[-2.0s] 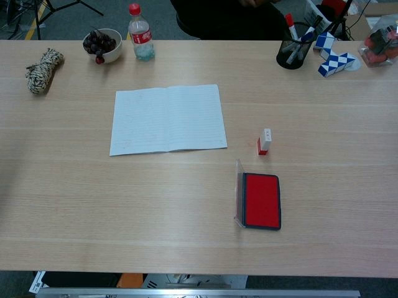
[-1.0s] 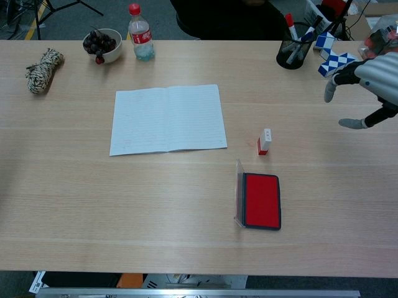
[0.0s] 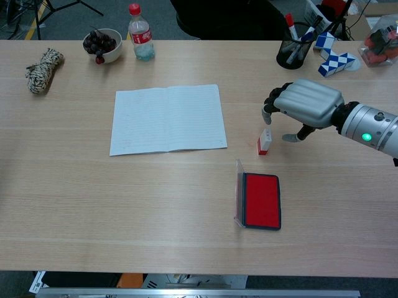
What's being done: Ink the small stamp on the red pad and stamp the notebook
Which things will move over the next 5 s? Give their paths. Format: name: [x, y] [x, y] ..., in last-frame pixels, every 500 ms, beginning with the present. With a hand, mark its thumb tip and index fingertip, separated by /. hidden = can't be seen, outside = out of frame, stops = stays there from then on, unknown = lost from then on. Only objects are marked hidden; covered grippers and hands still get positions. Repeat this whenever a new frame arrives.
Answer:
small white and red stamp: [264, 142] [264, 142] [260, 142] [260, 143] [261, 143] [261, 142] [263, 143] [270, 151] [274, 173] [269, 179] [267, 184]
right robot hand: [284, 137]/[269, 123] [275, 140]/[261, 127] [265, 140]/[252, 127] [266, 142]/[255, 130] [266, 143]/[259, 134] [265, 143]/[261, 136] [267, 143]/[264, 137] [274, 151]/[270, 144] [278, 173]/[274, 166] [273, 179]/[269, 173] [271, 183]/[266, 178]

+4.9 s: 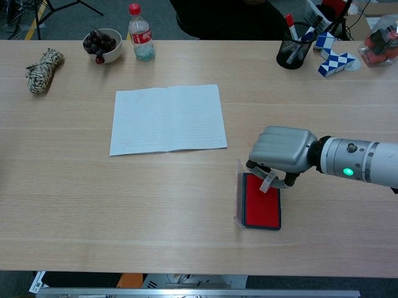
small white and red stamp: [267, 183] [267, 185] [270, 185] [268, 182] [258, 140] [232, 127] [217, 131] [213, 132] [212, 131] [212, 131] [212, 127]
right robot hand: [271, 183]/[266, 178] [271, 185]/[266, 179] [273, 185]/[268, 180] [271, 184]/[267, 178] [261, 141]/[256, 135] [235, 128]/[231, 122] [219, 130]/[215, 124] [214, 132]/[210, 126] [214, 132]/[209, 126] [214, 132]/[209, 126] [214, 128]/[209, 122]

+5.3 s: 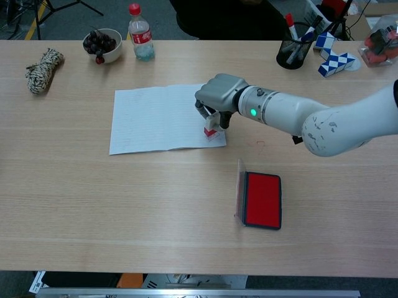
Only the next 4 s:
small white and red stamp: [212, 124] [252, 109] [276, 124] [273, 130] stops
right robot hand: [214, 126]/[209, 120] [254, 112]/[249, 104] [279, 126]/[274, 119] [275, 132]/[271, 124] [277, 132]/[271, 124] [279, 129]/[262, 114] [319, 102]/[301, 79] [362, 80]/[348, 56] outside

